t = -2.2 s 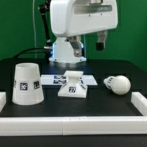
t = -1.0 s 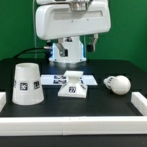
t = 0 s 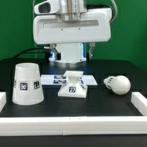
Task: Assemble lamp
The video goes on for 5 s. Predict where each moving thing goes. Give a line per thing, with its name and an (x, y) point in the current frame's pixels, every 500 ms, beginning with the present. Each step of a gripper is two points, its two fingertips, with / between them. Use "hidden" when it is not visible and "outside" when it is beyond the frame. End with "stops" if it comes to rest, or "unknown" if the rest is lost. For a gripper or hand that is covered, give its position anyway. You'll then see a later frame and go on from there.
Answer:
white lamp base: (73, 86) (73, 86) (73, 86) (73, 86) (74, 86) (75, 86) (94, 97) (117, 106) (127, 109) (129, 109) (129, 109)
gripper: (60, 60)/(86, 59) (60, 65)/(84, 65) (62, 73)/(85, 73) (62, 77)/(84, 77) (65, 77)/(82, 76) (66, 77)/(84, 77) (83, 88)/(103, 86) (106, 97)/(128, 94) (119, 101)/(142, 98) (115, 101)/(145, 97) (113, 82)/(140, 79)

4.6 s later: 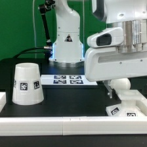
gripper: (115, 99)/(145, 95) (113, 78)/(140, 75) (116, 77)/(138, 74) (116, 83)/(132, 78) (118, 83)/(134, 78) (119, 84)/(135, 78) (118, 83)/(134, 77) (115, 83)/(131, 76) (113, 84)/(129, 77) (115, 89)/(131, 82) (116, 92)/(130, 85)

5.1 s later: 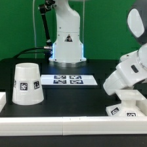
white light bulb: (121, 84) (119, 81) (115, 67) (112, 68) (111, 67) (111, 62) (105, 61) (125, 56) (136, 54) (135, 58) (134, 62)
gripper: (117, 92)/(130, 85) (114, 89)/(127, 83) (108, 74)/(123, 67) (106, 75)/(122, 69) (104, 69)/(122, 63) (102, 64)/(121, 60) (95, 60)/(115, 59) (114, 49)/(135, 47) (126, 52)/outside (121, 56)/(144, 55) (122, 61)/(144, 60)

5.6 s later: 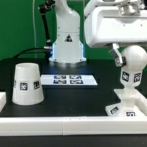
white light bulb: (133, 68) (131, 70) (130, 71) (129, 72) (130, 72) (131, 72) (131, 71) (131, 71) stops
gripper: (124, 65)/(145, 63) (122, 69)/(143, 68) (118, 69)/(142, 69) (120, 67)/(145, 66) (122, 57)/outside (122, 63)/(146, 58) (120, 65)/(143, 59) (120, 68)/(143, 63) (122, 68)/(141, 63) (119, 67)/(144, 64) (118, 67)/(143, 66)

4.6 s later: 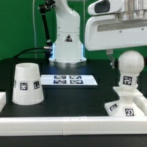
white light bulb: (130, 72) (130, 72) (131, 73) (131, 73) (132, 73) (131, 73) (129, 73) (128, 73) (127, 74) (127, 74) (129, 74)
gripper: (118, 67)/(144, 65) (118, 66)/(143, 67) (121, 66)/(143, 68) (118, 65)/outside (118, 67)/outside (124, 69)/(144, 64) (130, 71)/(135, 65) (132, 72)/(127, 66) (128, 73)/(125, 67) (121, 73)/(131, 68) (119, 72)/(136, 69)

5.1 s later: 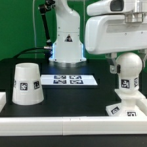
white light bulb: (129, 74) (128, 74) (130, 76) (132, 77) (132, 77) (132, 77) (132, 77) (132, 77) (132, 77) (132, 78) (132, 79)
gripper: (118, 72)/(137, 69) (114, 70)/(140, 70) (117, 70)/(142, 72) (118, 70)/outside (117, 73)/(146, 70) (121, 75)/(142, 69) (136, 79)/(140, 71) (139, 79)/(134, 70) (136, 80)/(129, 72) (130, 79)/(131, 73) (125, 79)/(138, 74)

